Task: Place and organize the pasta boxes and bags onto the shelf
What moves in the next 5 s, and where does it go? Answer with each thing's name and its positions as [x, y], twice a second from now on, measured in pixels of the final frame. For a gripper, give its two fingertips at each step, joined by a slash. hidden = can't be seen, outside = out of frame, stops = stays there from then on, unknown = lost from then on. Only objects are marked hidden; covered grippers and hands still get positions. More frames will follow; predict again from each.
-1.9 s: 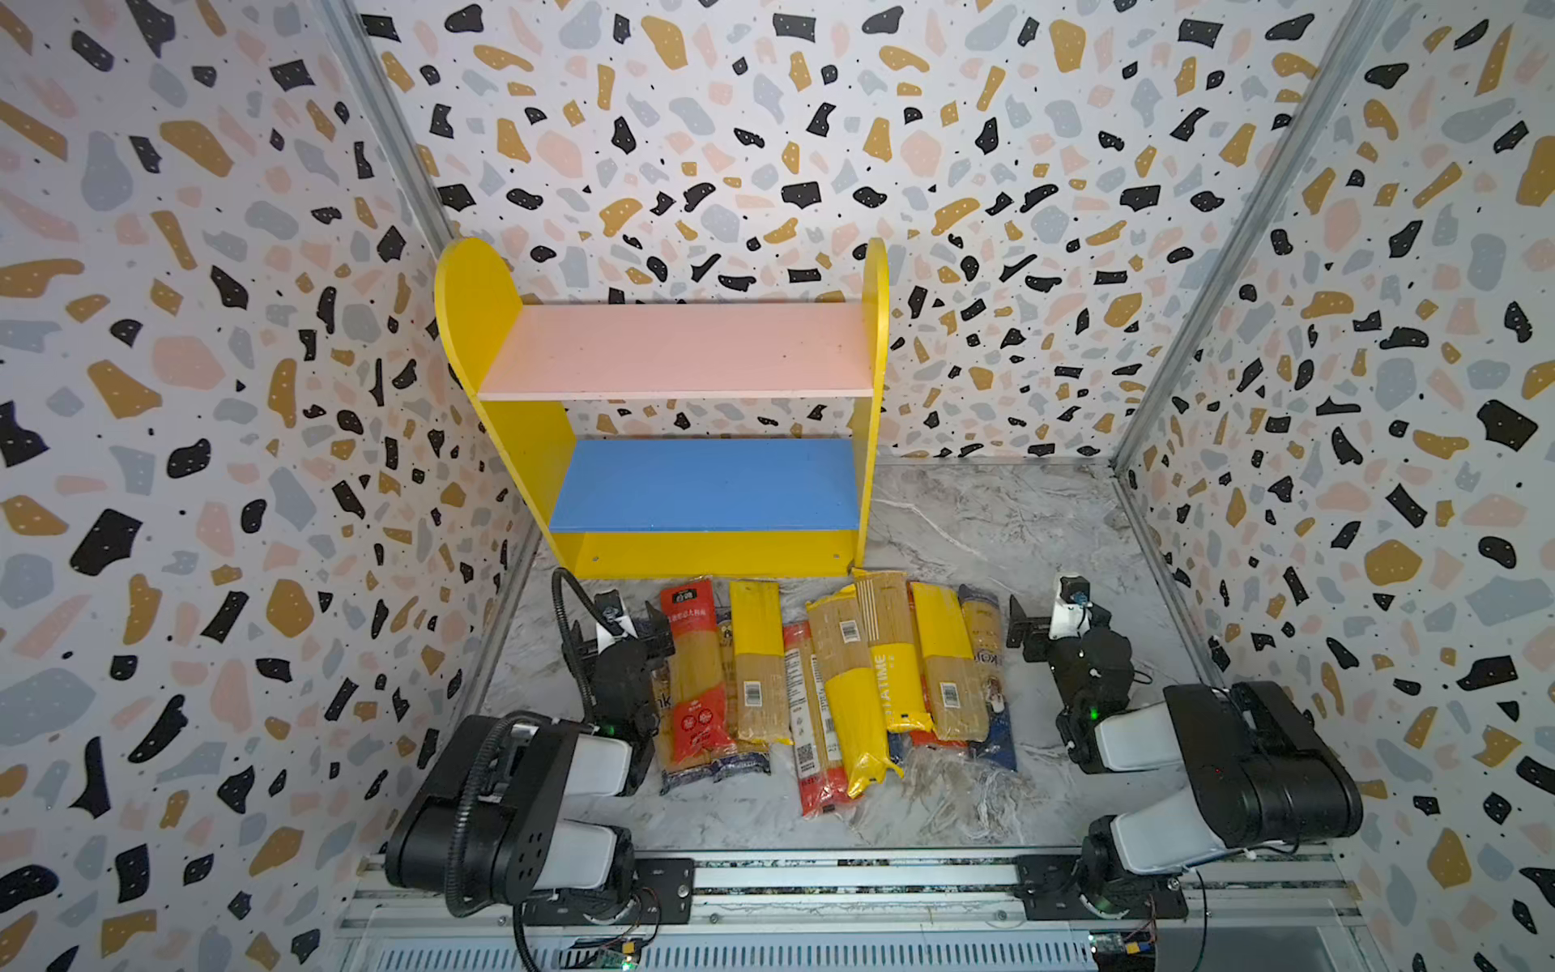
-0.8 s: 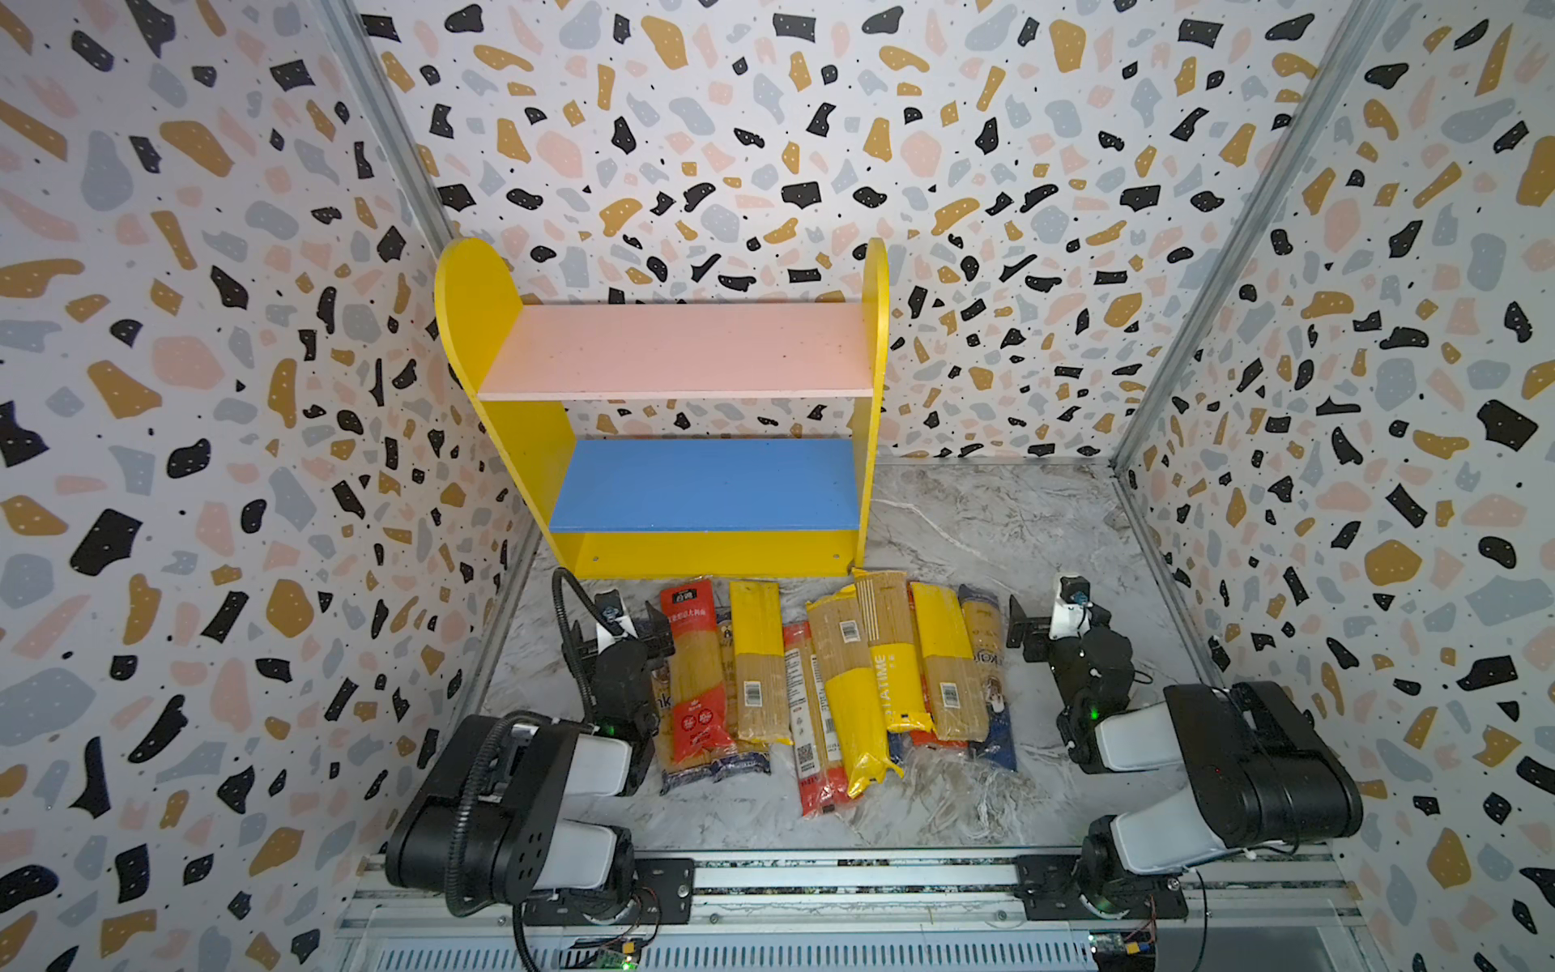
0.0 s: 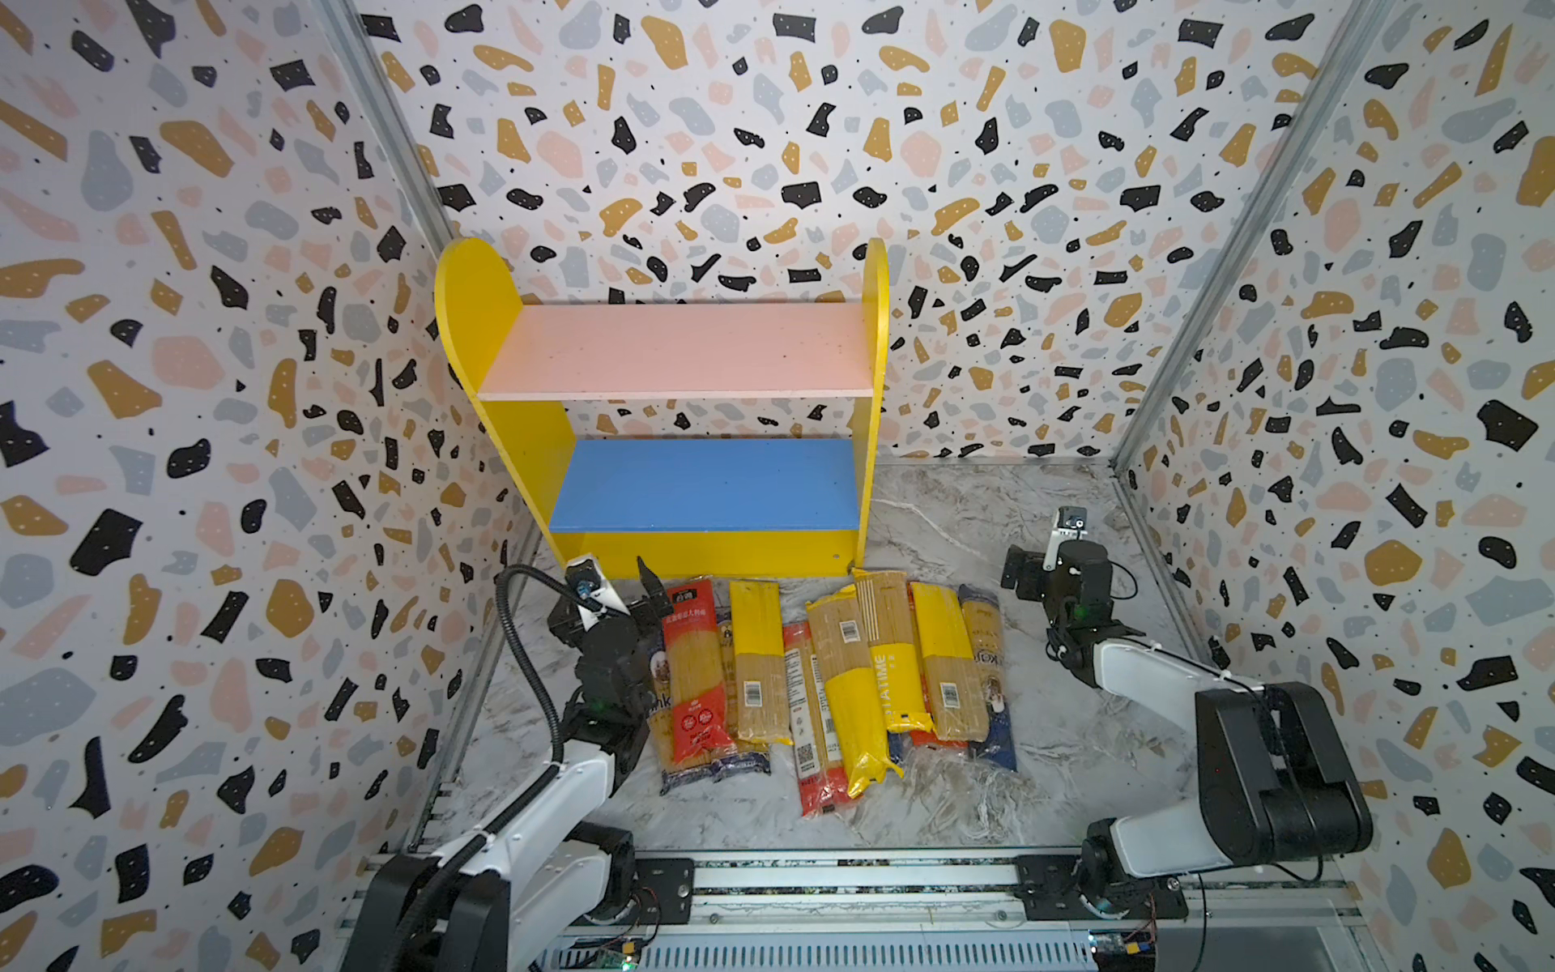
red spaghetti bag: [695, 673] [695, 673] [695, 673] [695, 673] [695, 673] [695, 659] [705, 650] [714, 642] [724, 634] [715, 541] [741, 445]
robot's left gripper: [574, 587]/[641, 562] [683, 630]/[749, 615] [660, 672]/[726, 651] [651, 692]/[713, 672] [677, 688]/[725, 675] [698, 673]/[711, 669] [693, 685]/[708, 682] [700, 668]/[716, 668] [714, 652]/[730, 653] [716, 569]/[733, 570] [733, 478]/[751, 478]
robot's right gripper: [1016, 545]/[1076, 552] [978, 562]/[1039, 563] [965, 568]/[1026, 567] [961, 569]/[1021, 567] [959, 573]/[1018, 572] [959, 578]/[1017, 577] [956, 578]/[1013, 577] [954, 577]/[1011, 575] [954, 570]/[1011, 568] [957, 554]/[1015, 553] [964, 541]/[1024, 539]

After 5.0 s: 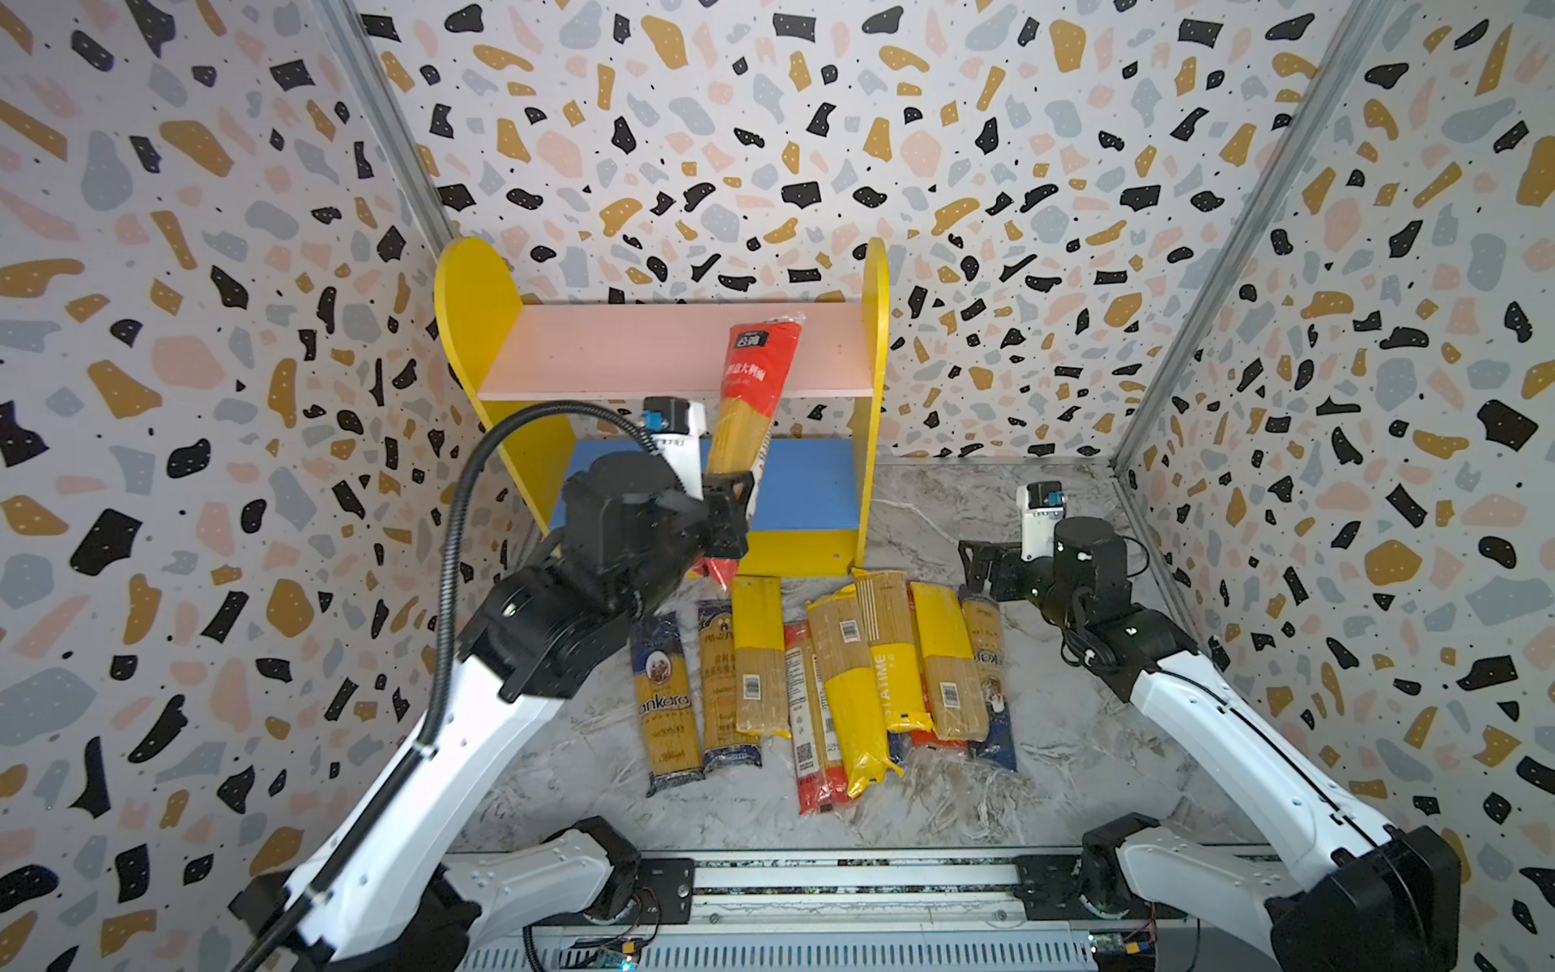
red spaghetti bag: [741, 445] [802, 343] [816, 253] [814, 283] [826, 291] [834, 311] [838, 338] stops
robot's left gripper: [733, 477]/[751, 478] [790, 378]/[809, 378] [815, 299]/[834, 296] [814, 319]/[831, 315] [832, 322]/[848, 318] [832, 312]/[863, 302] [795, 320]/[861, 302] [728, 364]/[802, 356] [654, 514]/[727, 501] [670, 637]/[730, 622] [652, 692]/[710, 666]
robot's right gripper: [964, 541]/[1024, 539] [967, 538]/[1027, 536] [970, 522]/[1032, 520] [974, 522]/[1036, 521] [973, 524]/[1036, 522] [973, 525]/[1036, 522] [972, 526]/[1035, 523] [975, 530]/[1038, 527] [958, 560]/[1019, 555] [939, 580]/[999, 572] [937, 588]/[996, 580]

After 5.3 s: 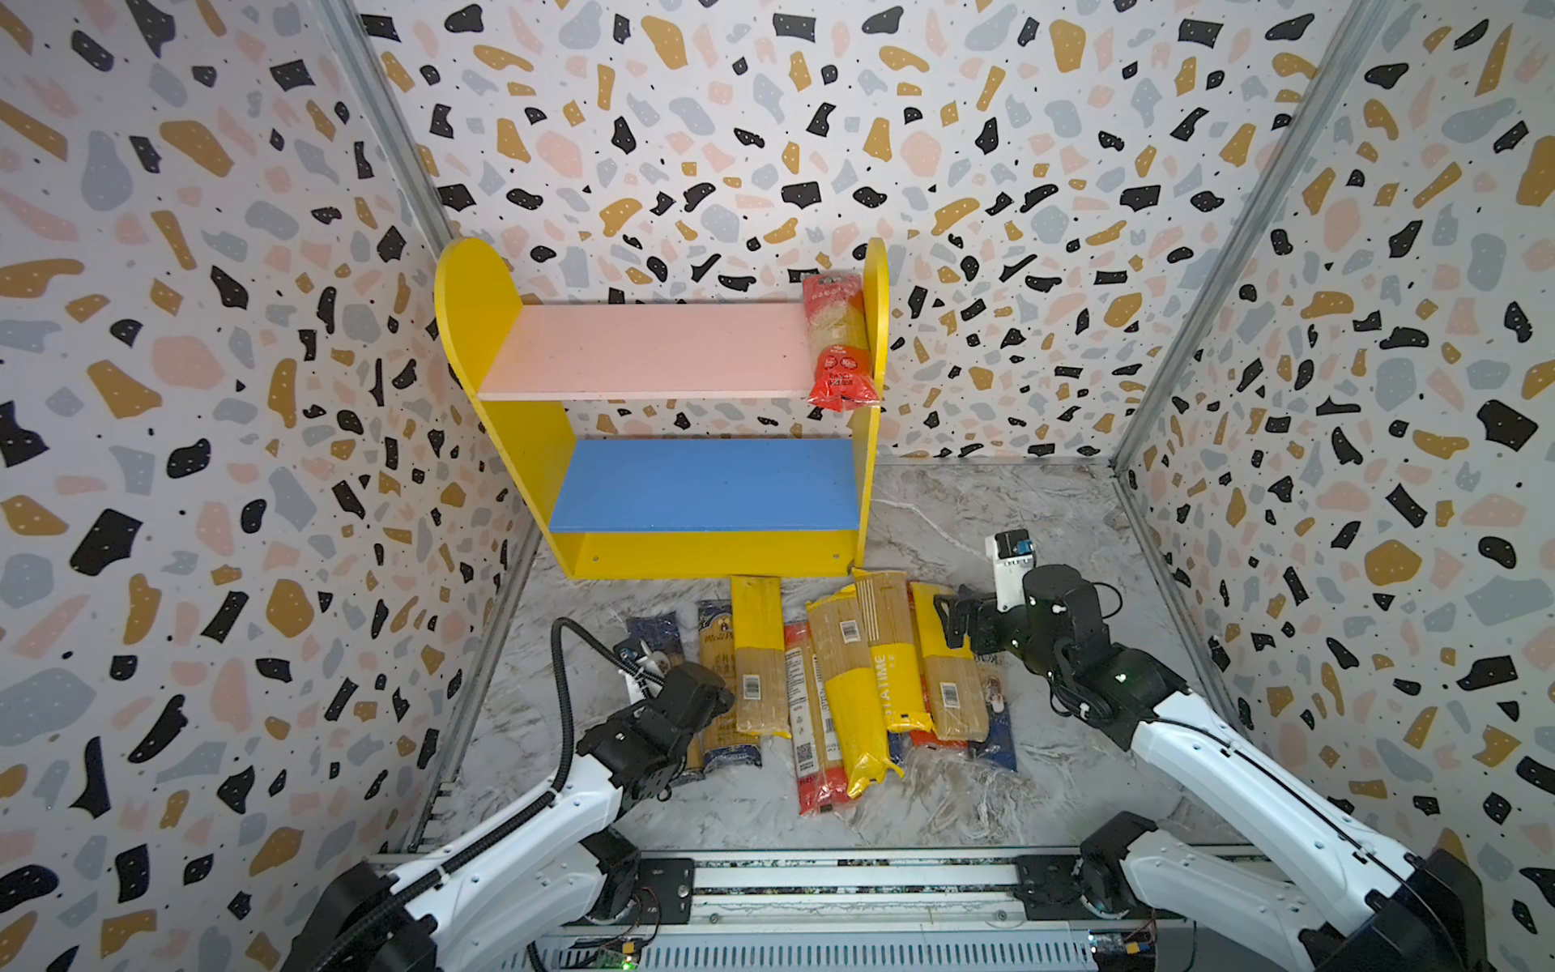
blue spaghetti bag with oval logo: [666, 700] [666, 700] [672, 693] [680, 684] [685, 674] [692, 662] [694, 675] [697, 669] [697, 642] [690, 610] [680, 582]
robot's left gripper: [640, 712]/[697, 681] [637, 737]/[697, 706] [658, 718]/[703, 700] [668, 708]/[709, 691] [669, 710]/[705, 694] [699, 684]/[713, 677] [696, 697]/[711, 691] [688, 695]/[704, 691] [688, 663]/[704, 660] [680, 632]/[697, 631] [666, 601]/[684, 600]
robot's right gripper: [936, 596]/[995, 587] [940, 592]/[997, 585] [952, 586]/[1009, 580] [953, 584]/[1009, 580] [953, 584]/[1008, 580] [953, 584]/[1008, 580] [951, 585]/[1006, 581] [948, 579]/[1002, 574] [948, 565]/[1003, 560] [949, 554]/[1004, 548] [950, 547]/[1005, 541]

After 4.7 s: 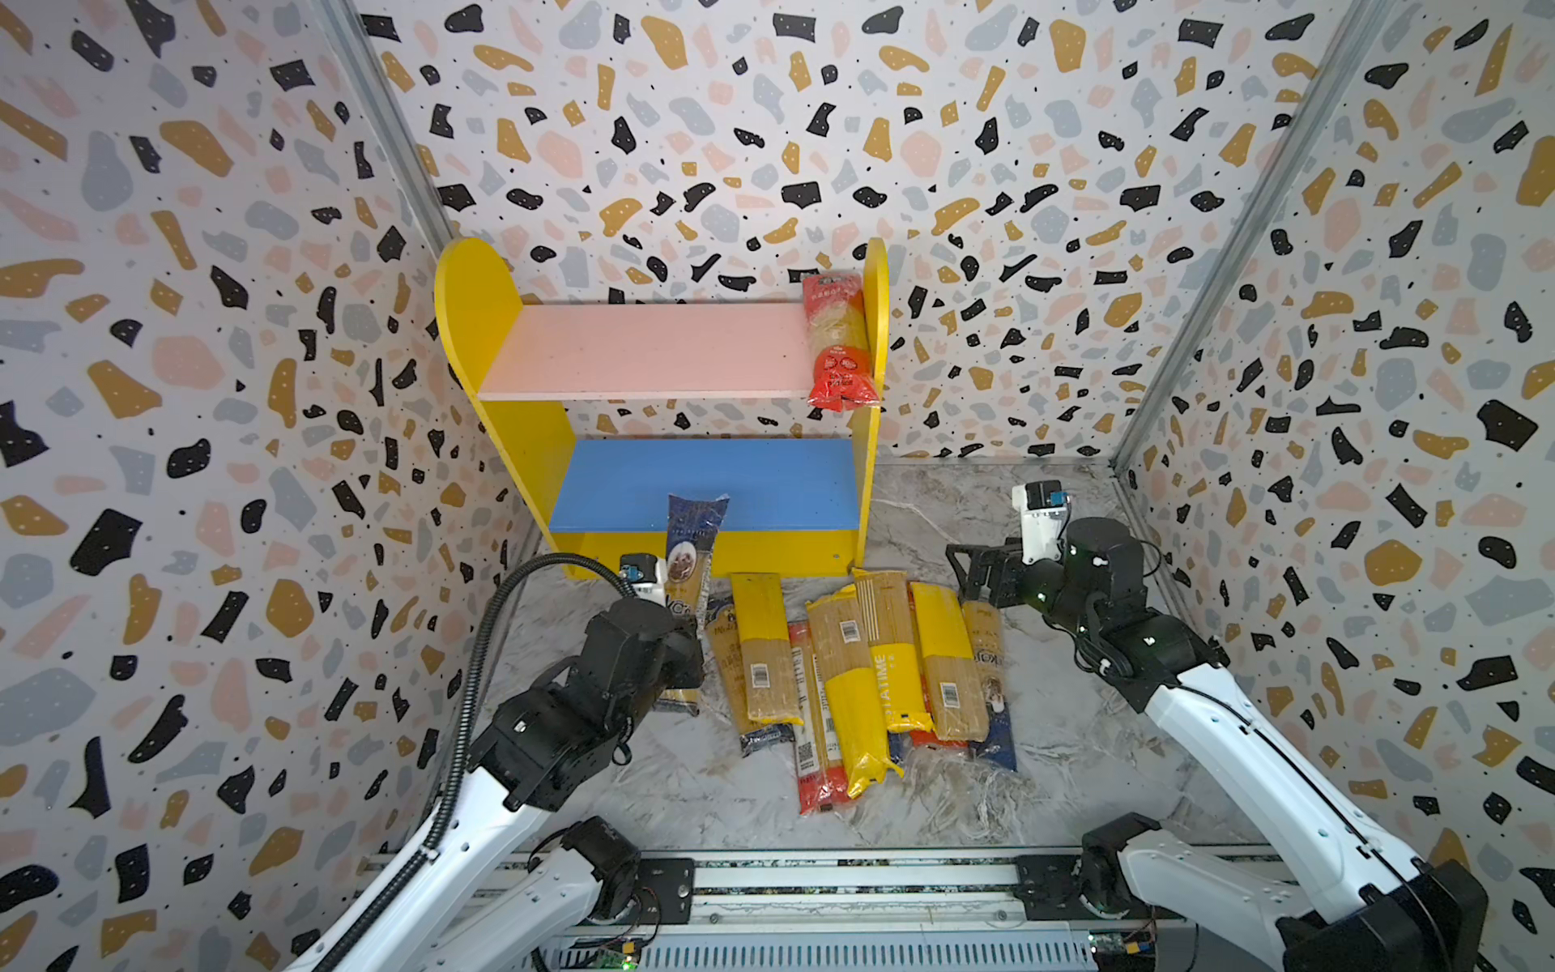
blue spaghetti bag with oval logo: [685, 600] [675, 566] [685, 501] [730, 374] [755, 278] [772, 276] [771, 294] [777, 303] [779, 315] [777, 338] [777, 338]
robot's left gripper: [674, 621]/[692, 620] [666, 592]/[684, 592] [678, 528]/[697, 530] [747, 402]/[766, 404] [751, 311]/[768, 309] [777, 305]/[792, 301] [774, 323]/[789, 318] [782, 331]/[797, 326] [769, 316]/[806, 302] [747, 322]/[791, 306] [702, 467]/[772, 454]

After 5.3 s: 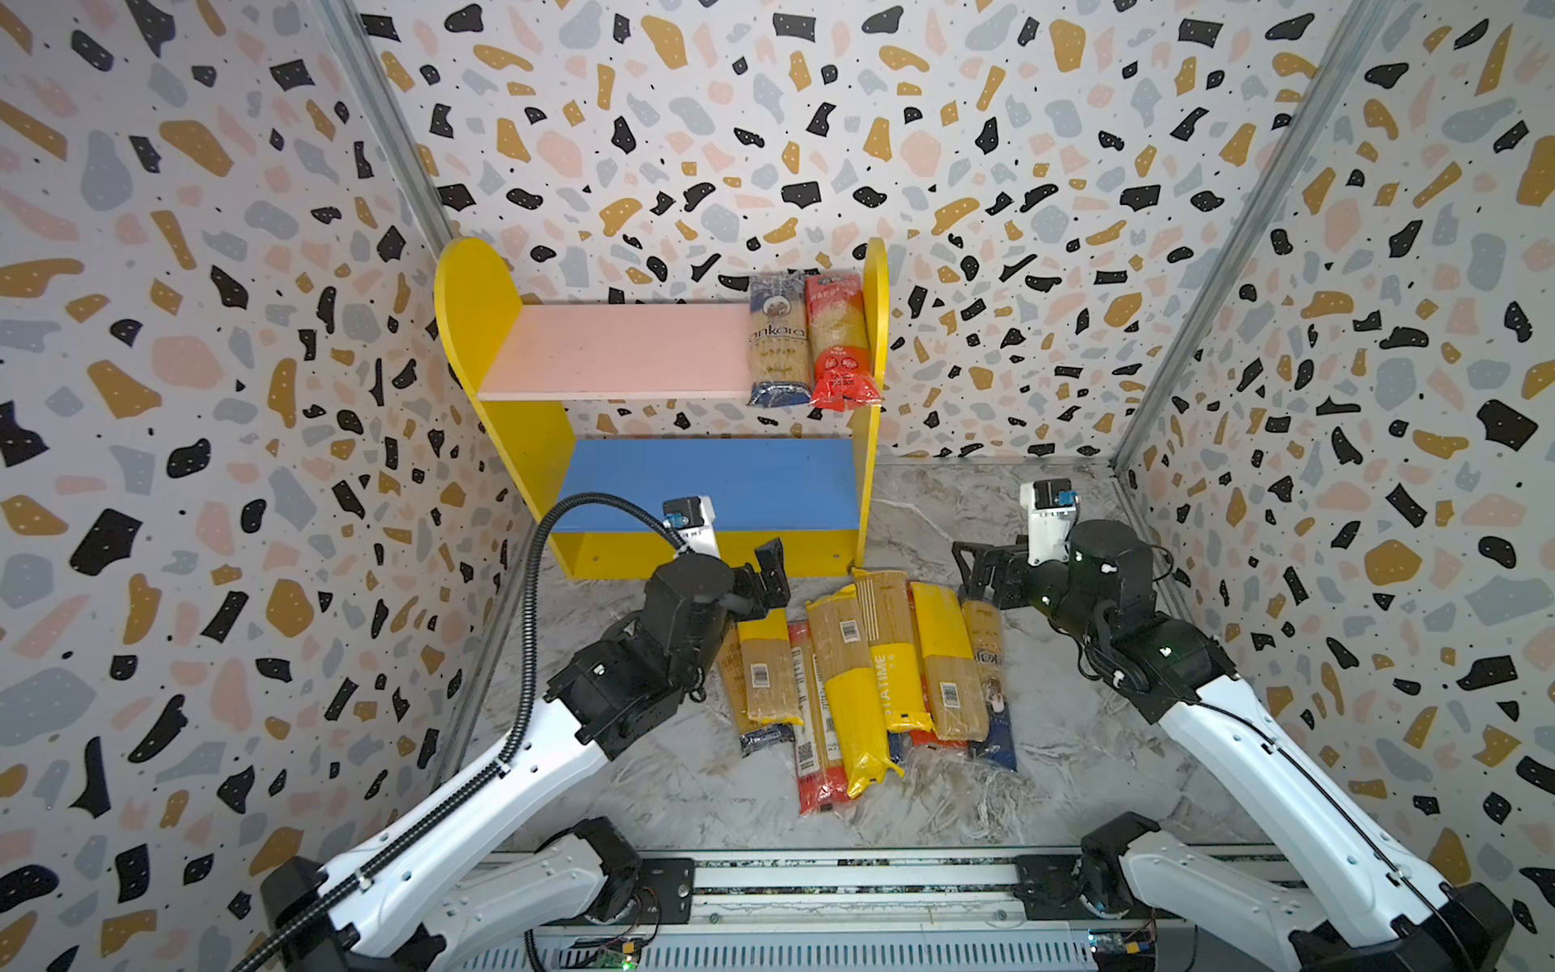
yellow spaghetti bag: [765, 649] [765, 649] [765, 649] [759, 649] [756, 649] [756, 649] [755, 647] [754, 644] [747, 637] [709, 605] [665, 558]
robot's left gripper: [707, 555]/[777, 544] [726, 657]/[790, 647] [740, 678]/[802, 671] [724, 676]/[777, 670] [716, 680]/[768, 676] [731, 677]/[782, 679] [738, 677]/[773, 680] [743, 678]/[766, 680] [738, 663]/[762, 665] [698, 645]/[722, 647] [655, 616]/[681, 617]
robot's right gripper: [955, 545]/[1014, 540] [951, 586]/[1010, 580] [948, 593]/[1006, 587] [948, 598]/[1005, 592] [951, 601]/[1008, 595] [953, 605]/[1010, 600] [958, 602]/[1015, 598] [959, 602]/[1015, 598] [955, 601]/[1010, 596] [948, 585]/[1003, 580] [937, 569]/[992, 560]

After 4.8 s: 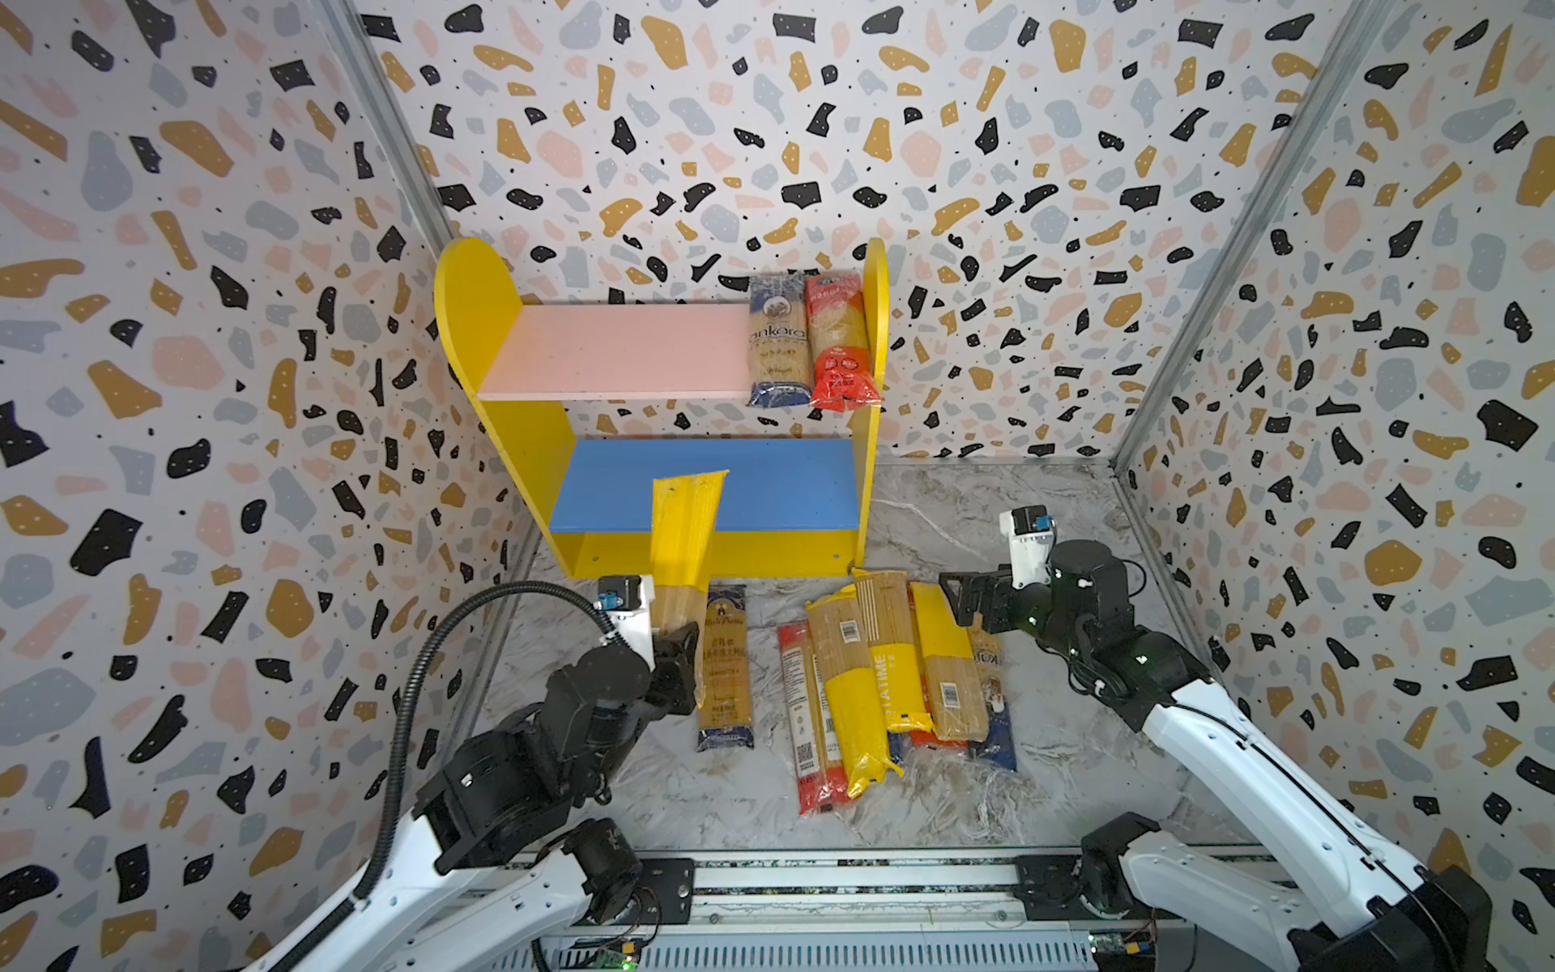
yellow spaghetti bag: [678, 578] [646, 527] [693, 417] [690, 305] [701, 311] [716, 316] [719, 322] [717, 341] stops
robot's left gripper: [669, 625]/[695, 625] [644, 575]/[673, 576] [692, 473]/[723, 475] [687, 340]/[718, 339] [695, 348]/[721, 347] [710, 350]/[734, 347] [718, 354]/[742, 351] [701, 322]/[758, 314] [640, 397]/[703, 386] [617, 538]/[675, 522] [667, 656]/[730, 639]
robot's right gripper: [941, 575]/[996, 568] [911, 568]/[963, 549] [846, 557]/[895, 514] [819, 517]/[871, 467] [792, 485]/[848, 435] [786, 484]/[843, 436] [808, 480]/[867, 435] [815, 482]/[874, 439] [819, 492]/[877, 449] [836, 522]/[892, 482] [839, 548]/[893, 510]

